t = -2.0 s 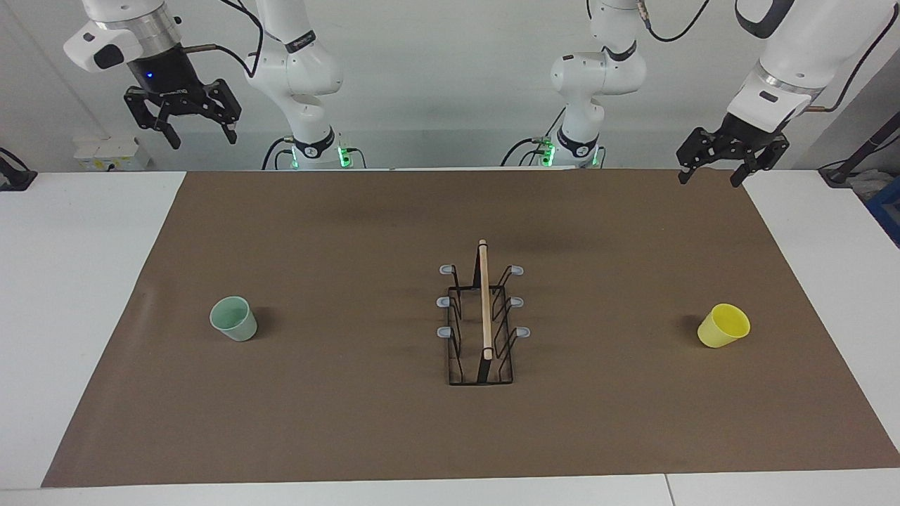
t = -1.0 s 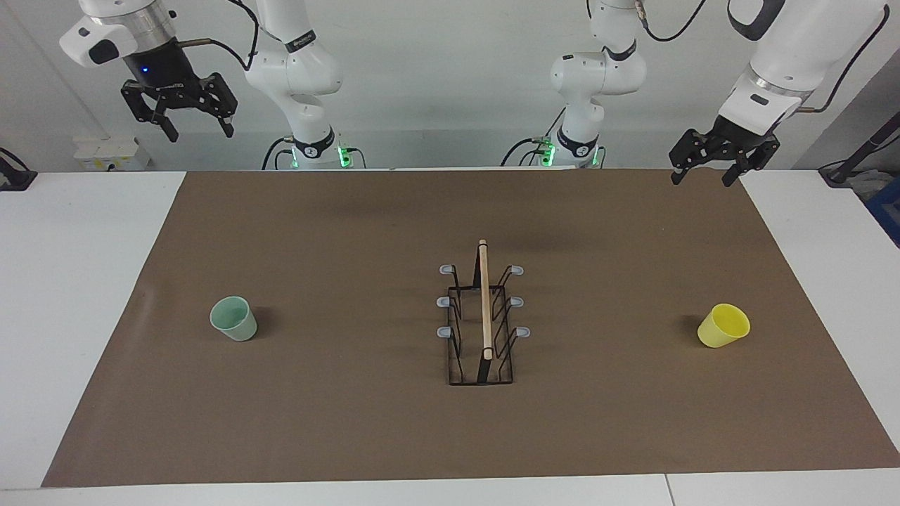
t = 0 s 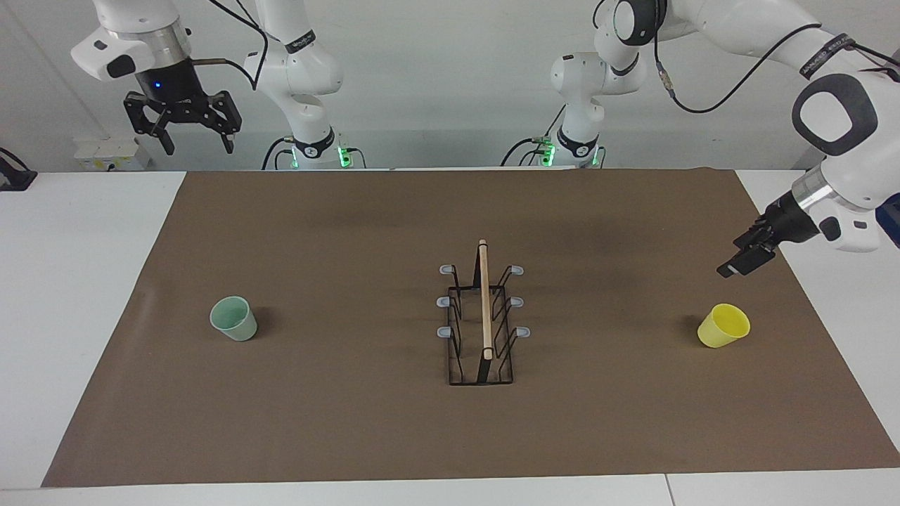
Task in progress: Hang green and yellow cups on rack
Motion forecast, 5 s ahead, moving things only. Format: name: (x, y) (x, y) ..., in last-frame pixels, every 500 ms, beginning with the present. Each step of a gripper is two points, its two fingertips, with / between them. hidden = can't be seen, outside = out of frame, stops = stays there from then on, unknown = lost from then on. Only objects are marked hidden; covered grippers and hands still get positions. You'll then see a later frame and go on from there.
yellow cup: (723, 326) (723, 326) (723, 326) (723, 326) (723, 326) (723, 326) (722, 326) (717, 329) (701, 329) (662, 303) (628, 287)
robot's left gripper: (725, 271)/(740, 245) (752, 321)/(742, 284) (766, 337)/(748, 301) (760, 340)/(739, 304) (740, 340)/(715, 305) (739, 337)/(710, 304) (734, 348)/(703, 316) (719, 351)/(697, 328) (709, 355)/(688, 329) (666, 327)/(659, 301) (622, 310)/(630, 286)
robot's right gripper: (173, 152)/(228, 150) (185, 202)/(239, 197) (174, 238)/(220, 221) (171, 243)/(211, 219) (190, 280)/(209, 247) (203, 299)/(217, 264) (227, 322)/(238, 286) (248, 327)/(255, 292) (258, 330)/(262, 297) (252, 331)/(255, 298) (245, 333)/(244, 300)

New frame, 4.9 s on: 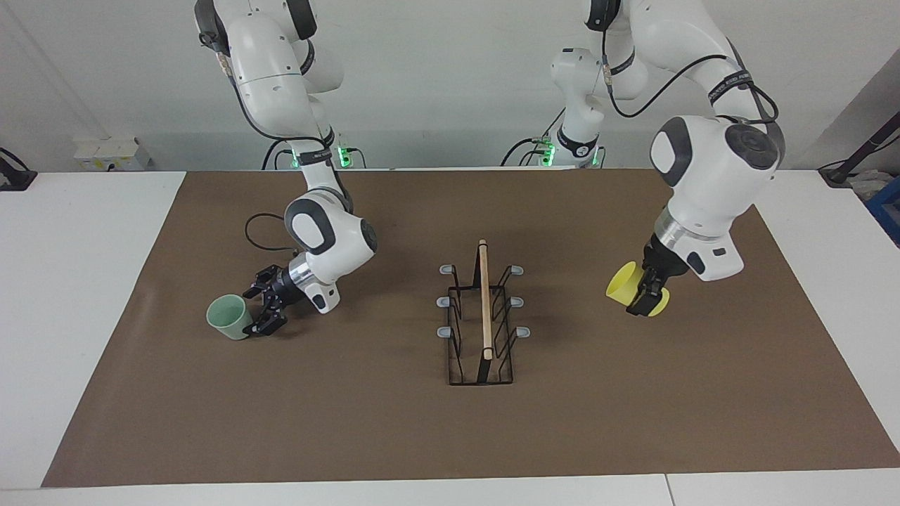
green cup: (229, 316) (227, 316) (221, 315) (218, 314) (224, 303) (243, 286) (261, 269) (274, 262) (280, 257) (289, 250) (320, 246)
yellow cup: (637, 288) (586, 281) (561, 271) (558, 269) (544, 266) (527, 265) (513, 276) (509, 282) stops
robot's left gripper: (631, 311)/(637, 288) (577, 301)/(593, 279) (553, 290)/(570, 270) (550, 290)/(570, 272) (536, 286)/(559, 273) (518, 281)/(541, 269) (508, 277)/(541, 261) (526, 275)/(559, 258) (583, 284)/(620, 265) (653, 261)/(696, 250) (703, 212)/(750, 209)
robot's right gripper: (246, 332)/(245, 299) (231, 341)/(227, 309) (222, 341)/(218, 315) (220, 340)/(217, 317) (206, 332)/(210, 310) (230, 311)/(246, 291) (255, 289)/(278, 271) (270, 287)/(293, 265) (283, 285)/(307, 260) (295, 276)/(320, 248) (323, 272)/(351, 243)

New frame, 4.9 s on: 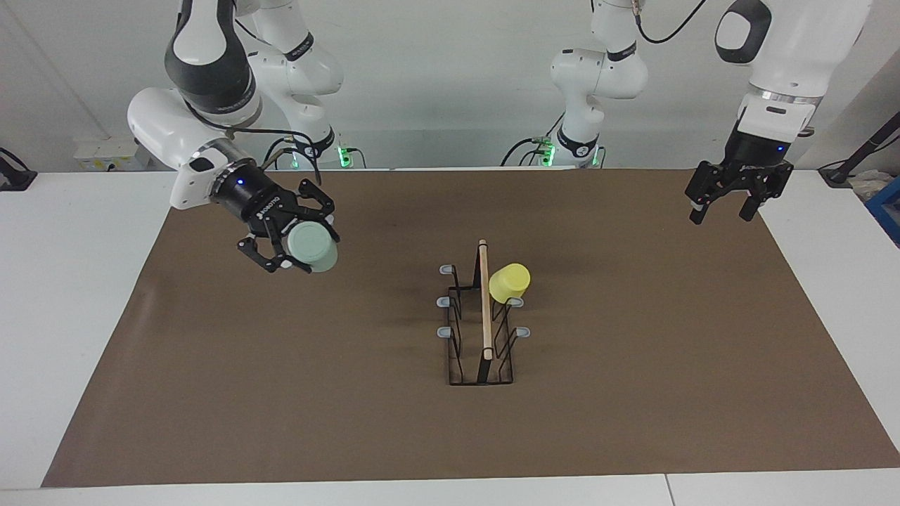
green cup: (312, 246) (357, 248) (396, 249) (415, 249) (437, 249) (438, 258) (440, 261) (445, 260) (448, 259) (452, 270) (453, 275)
robot's left gripper: (699, 219)/(746, 215) (702, 202)/(752, 200) (673, 188)/(722, 189) (675, 178)/(725, 180) stops
robot's right gripper: (315, 272)/(342, 243) (363, 269)/(391, 241) (395, 270)/(421, 244) (412, 271)/(437, 249) (440, 268)/(462, 246) (438, 278)/(460, 256) (439, 282)/(462, 260) (446, 279)/(468, 258) (449, 278)/(470, 257) (458, 290)/(475, 268) (456, 293)/(474, 272)

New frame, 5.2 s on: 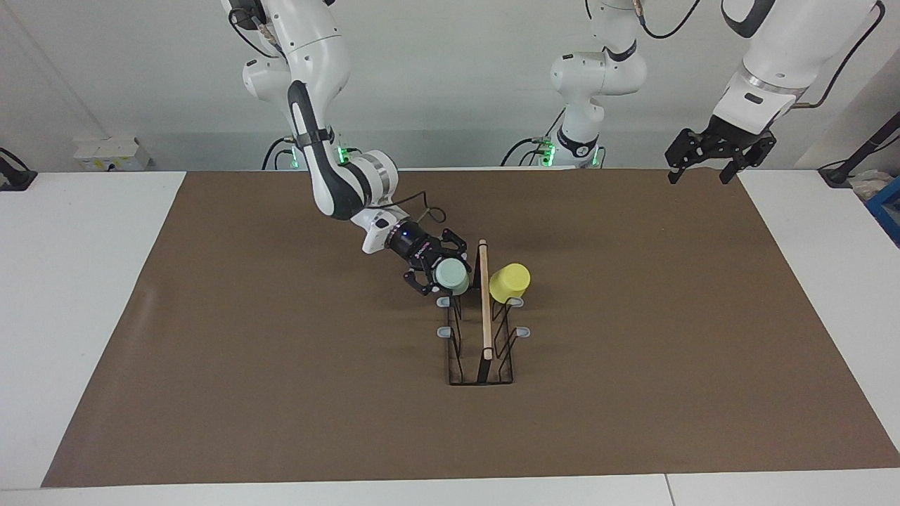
robot's right gripper: (454, 294)/(473, 272) (440, 300)/(468, 270) (422, 289)/(454, 263) (412, 283)/(446, 259) (360, 241)/(401, 227) (351, 243)/(392, 231) (331, 248)/(372, 239) (320, 252)/(363, 244) (310, 256)/(356, 248) stops

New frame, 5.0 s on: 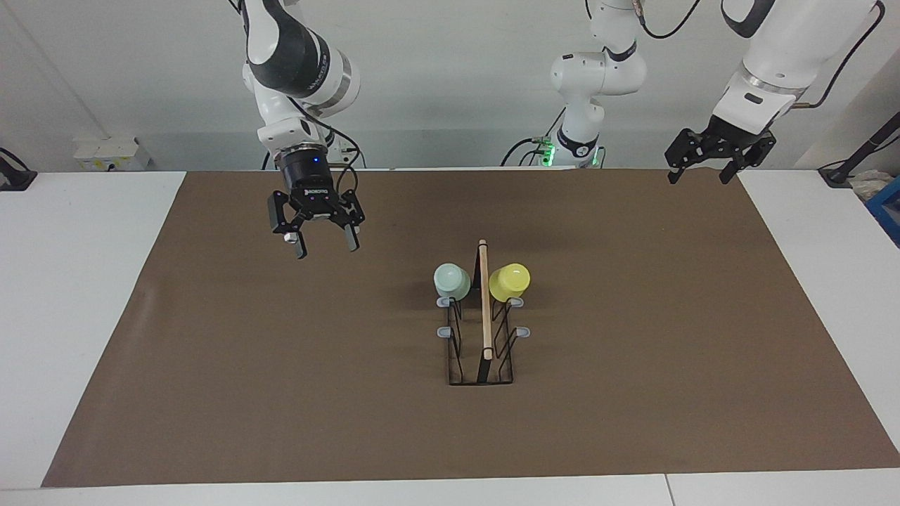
robot's right gripper: (306, 257)/(354, 250) (306, 259)/(354, 252) (305, 260)/(352, 253) (303, 262)/(346, 258) (315, 271)/(356, 260) (299, 284)/(338, 252) (241, 279)/(285, 250) (198, 270)/(247, 250) (180, 245)/(232, 240) (193, 218)/(241, 217) (204, 226)/(251, 225)

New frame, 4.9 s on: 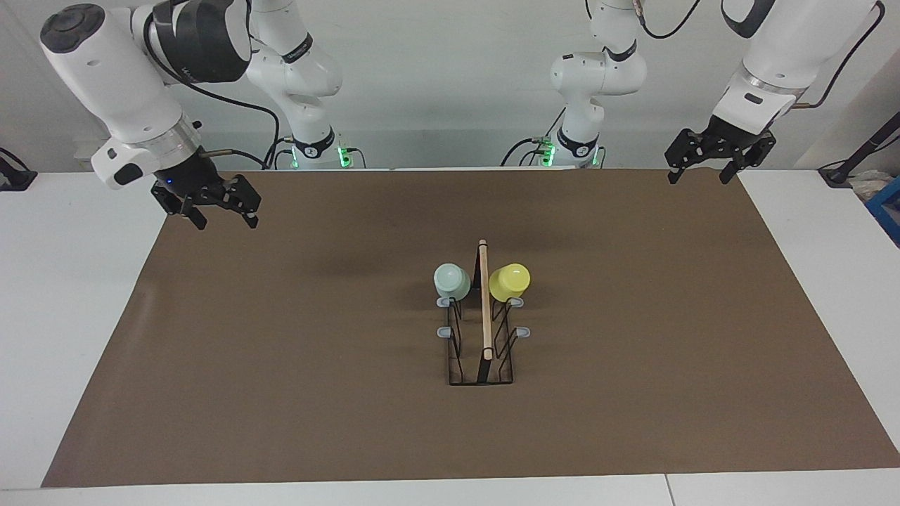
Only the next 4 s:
robot's right gripper: (205, 226)/(253, 224) (198, 228)/(246, 228) (210, 228)/(258, 228) (217, 228)/(266, 227) stops

